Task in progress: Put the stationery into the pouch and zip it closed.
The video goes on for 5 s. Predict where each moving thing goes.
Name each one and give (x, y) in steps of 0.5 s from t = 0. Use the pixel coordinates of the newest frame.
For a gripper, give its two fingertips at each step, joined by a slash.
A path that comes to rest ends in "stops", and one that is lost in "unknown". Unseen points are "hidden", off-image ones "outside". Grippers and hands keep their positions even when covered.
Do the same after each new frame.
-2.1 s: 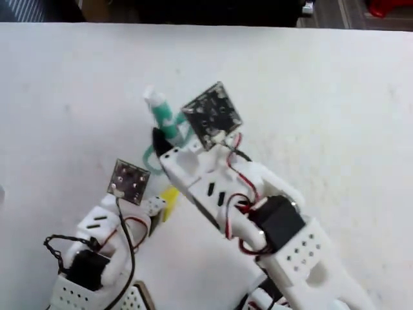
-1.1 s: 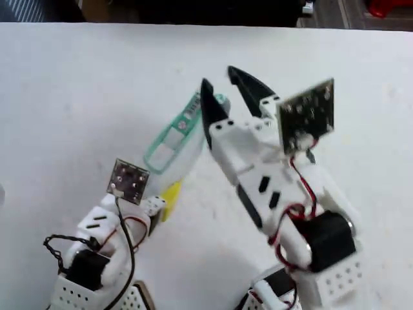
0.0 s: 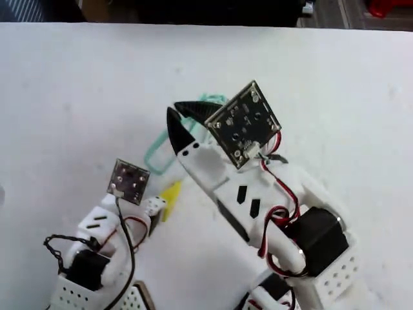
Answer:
translucent pouch with teal zipper: (182, 146) (171, 144) (173, 146) (175, 143) (173, 143) (173, 143) (176, 143) (195, 128) (228, 106) (250, 131) (263, 184)
light brown pen: hidden (177, 160) (177, 162) (179, 160) (177, 161) (178, 161) (180, 158) (184, 134) (217, 117) hidden hidden
left gripper: (176, 178)/(181, 180) (166, 175)/(170, 176) (165, 175)/(170, 176) (166, 174)/(170, 176) (166, 174)/(170, 176) (167, 174)/(171, 175) (167, 173)/(172, 175) (153, 175)/(182, 184) (117, 157)/(147, 163) (98, 153)/(129, 155) (87, 155)/(117, 154)
right gripper: (169, 107)/(175, 103) (182, 116)/(193, 104) (146, 117)/(170, 112) (155, 120)/(177, 112) (152, 126)/(175, 118) (151, 126)/(175, 118) (167, 122)/(178, 118) (178, 102)/(186, 98) (218, 84)/(225, 80) (226, 105)/(232, 101) (233, 178)/(236, 172)

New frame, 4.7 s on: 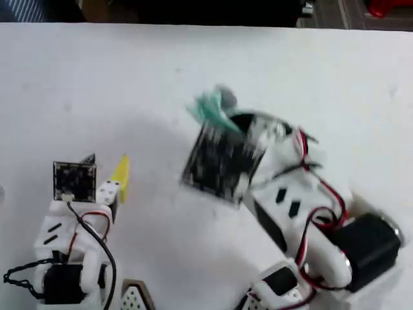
translucent pouch with teal zipper: (255, 147) (264, 194) (263, 203) (250, 191) (224, 155) (228, 172) (231, 194) (226, 199) (222, 204) (220, 189) (217, 175)
green and white glue stick: hidden hidden hidden hidden hidden hidden (236, 174) (234, 178) (232, 183) (226, 168) (223, 157)
light brown pen: hidden hidden hidden hidden hidden hidden (213, 175) (212, 179) (211, 183) (196, 182) (192, 172)
left gripper: (94, 154)/(126, 154) (95, 157)/(125, 157) (138, 160)/(166, 167) (141, 147)/(167, 156) (104, 141)/(124, 141) (123, 146)/(142, 147) (163, 153)/(181, 160) (178, 161)/(194, 168) (193, 168)/(207, 177) (183, 184)/(196, 193) (167, 178)/(181, 188)
right gripper: (224, 119)/(229, 115) (234, 194)/(236, 187) (232, 210)/(233, 203) (225, 191)/(226, 183) (211, 144)/(213, 137) (212, 173)/(214, 166) (213, 205)/(215, 198) (207, 216)/(209, 209) (200, 226)/(202, 220) (207, 202)/(209, 195) (206, 180)/(208, 173)

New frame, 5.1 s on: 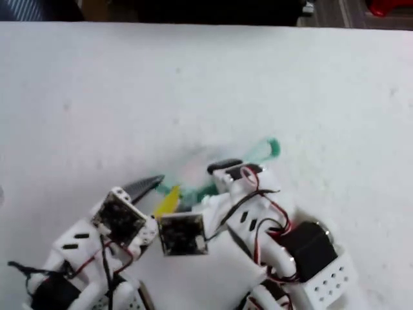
translucent pouch with teal zipper: (216, 172) (203, 166) (194, 161) (201, 169) (209, 192) (218, 204) (227, 181) (232, 172) (207, 153) (186, 141) (182, 145)
green and white glue stick: (223, 155) hidden hidden hidden hidden hidden (245, 153) (249, 153) (221, 150) (196, 146) (193, 144)
light brown pen: (192, 170) hidden hidden hidden hidden (202, 186) (204, 166) (206, 164) hidden hidden (183, 184)
left gripper: (164, 176)/(179, 186) (168, 167)/(183, 175) (162, 158)/(180, 165) (138, 157)/(166, 173) (149, 166)/(179, 199) (179, 178)/(199, 223) (190, 179)/(198, 200) (195, 177)/(200, 189) (187, 159)/(193, 165) (177, 144)/(184, 147) (171, 141)/(179, 144)
right gripper: (206, 176)/(208, 169) (199, 164)/(201, 156) (195, 154)/(198, 146) (201, 165)/(204, 155) (204, 196)/(206, 186) (205, 213)/(207, 204) (200, 208)/(201, 198) (206, 199)/(207, 185) (217, 159)/(240, 126) (221, 121)/(254, 85) (213, 105)/(233, 87)

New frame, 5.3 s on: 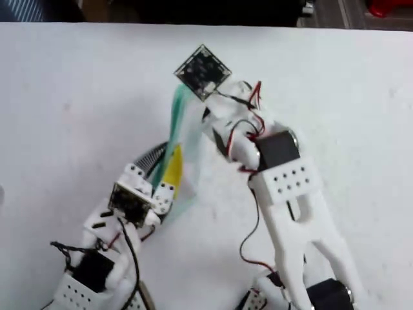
translucent pouch with teal zipper: (182, 147) (181, 147) (180, 146) (180, 149) (172, 165) (165, 163) (167, 146) (189, 160) stops
light brown pen: (184, 183) (183, 182) (183, 182) (183, 183) hidden (174, 188) (171, 159) hidden hidden hidden hidden
left gripper: (171, 141)/(179, 144) (170, 141)/(178, 143) (170, 140)/(178, 143) (170, 144)/(181, 147) (163, 157)/(183, 164) (157, 152)/(169, 154) (158, 137)/(171, 137) (183, 152)/(191, 158) stops
right gripper: (206, 103)/(224, 87) (205, 100)/(218, 87) (204, 95)/(211, 89) (204, 99)/(209, 94) (204, 140)/(210, 135) (211, 134)/(217, 129) (203, 141)/(209, 136) (195, 162)/(203, 154) (196, 164)/(212, 138) (199, 161)/(219, 134) (203, 158)/(226, 130)

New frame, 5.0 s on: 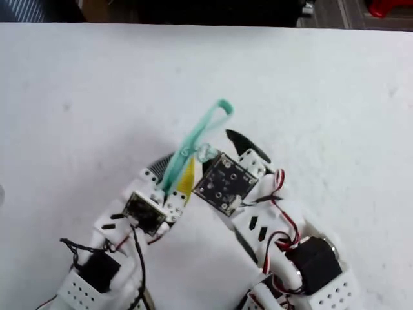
translucent pouch with teal zipper: (190, 160) (190, 160) (189, 160) (188, 160) (187, 161) (184, 165) (177, 157) (180, 155) (184, 152) (184, 150) (184, 147)
left gripper: (184, 152)/(194, 157) (184, 152)/(194, 158) (184, 152)/(195, 158) (183, 152)/(196, 157) (180, 154)/(196, 160) (167, 162)/(191, 171) (160, 163)/(174, 163) (164, 162)/(177, 162) stops
right gripper: (203, 158)/(226, 130) (192, 163)/(208, 137) (192, 161)/(207, 139) (196, 157)/(211, 139) (199, 154)/(213, 139) (200, 146)/(211, 133) (201, 116)/(210, 110) (213, 98)/(219, 93) (241, 83)/(247, 79) (247, 76)/(252, 72) (251, 82)/(270, 71)

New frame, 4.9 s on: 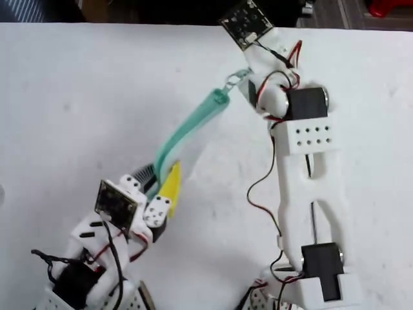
translucent pouch with teal zipper: (185, 149) (177, 140) (157, 129) (151, 113) (184, 100) (192, 140) (191, 157) stops
green and white glue stick: hidden hidden hidden hidden hidden (183, 129) (186, 140) hidden (186, 140) stops
light brown pen: hidden hidden hidden hidden hidden (165, 139) (166, 155) hidden (166, 155) stops
left gripper: (165, 161)/(179, 161) (159, 154)/(172, 153) (143, 125)/(153, 125) (161, 81)/(170, 84) (213, 71)/(222, 84) (228, 134)/(236, 168) (213, 150)/(230, 189) (153, 131)/(182, 154) (79, 124)/(113, 134) (85, 144)/(115, 151) (88, 156)/(117, 162)
right gripper: (249, 76)/(255, 72) (259, 110)/(330, 66) (299, 132)/(412, 117) (291, 162)/(409, 174) (287, 169)/(395, 180) (300, 163)/(406, 194) (297, 166)/(404, 189) (297, 166)/(405, 178) (294, 163)/(404, 173) (269, 165)/(394, 170) (255, 167)/(388, 169)

